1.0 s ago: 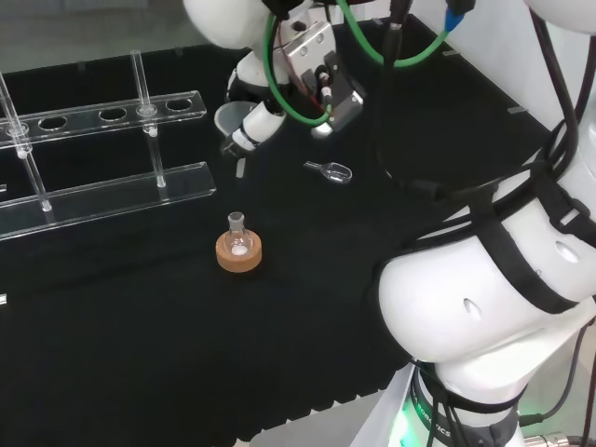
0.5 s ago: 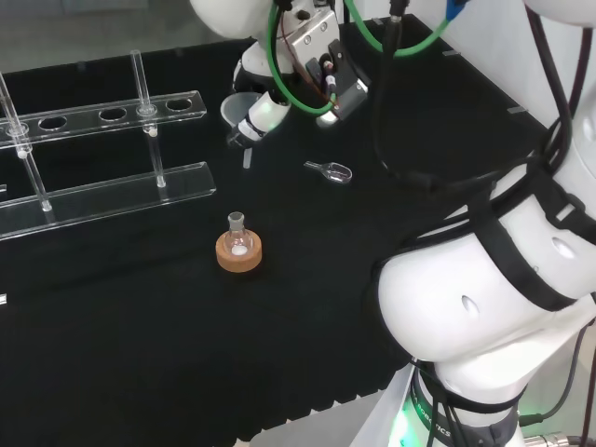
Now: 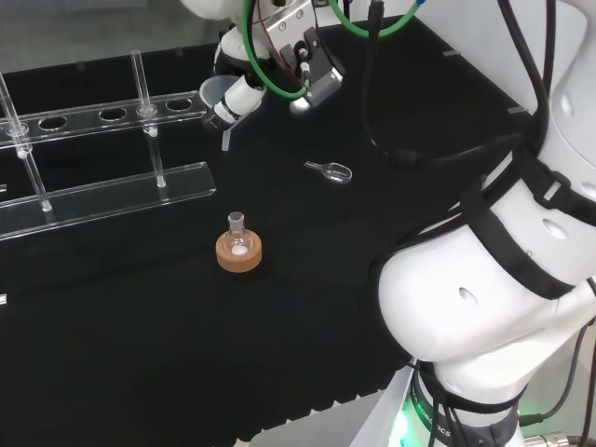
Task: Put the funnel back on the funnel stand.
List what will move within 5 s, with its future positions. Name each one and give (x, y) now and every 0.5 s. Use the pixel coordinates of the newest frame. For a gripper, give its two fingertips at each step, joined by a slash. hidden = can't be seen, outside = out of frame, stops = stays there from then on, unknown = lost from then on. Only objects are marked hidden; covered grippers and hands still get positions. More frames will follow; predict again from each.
translucent plastic funnel: (226, 104) (221, 87) (221, 51) (209, 43) (202, 36) (189, 48) (184, 52) (182, 59) (180, 67) (183, 77) (183, 86)
robot gripper: (209, 124)/(212, 82) (203, 105)/(207, 64) (200, 71)/(205, 28) (188, 61)/(193, 20) (181, 54)/(186, 12) (169, 66)/(172, 25) (165, 70)/(167, 29) (162, 76)/(165, 35) (161, 84)/(163, 44) (167, 96)/(167, 55) (170, 103)/(167, 62)

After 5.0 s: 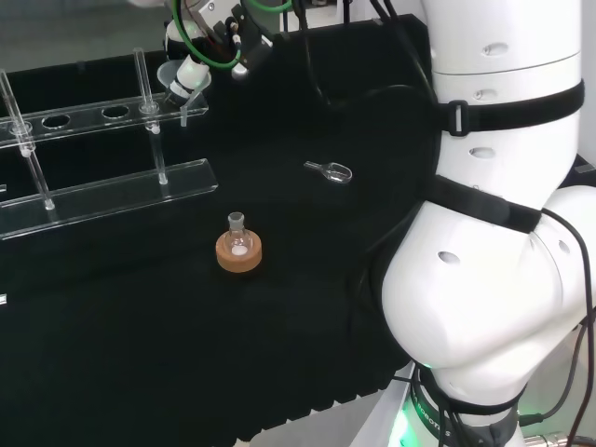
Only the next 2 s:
translucent plastic funnel: (183, 86) (183, 93) (183, 96) stops
robot gripper: (170, 103)/(167, 62) (170, 111)/(166, 69) (167, 102)/(161, 55) (166, 88)/(157, 38) (166, 65)/(160, 13)

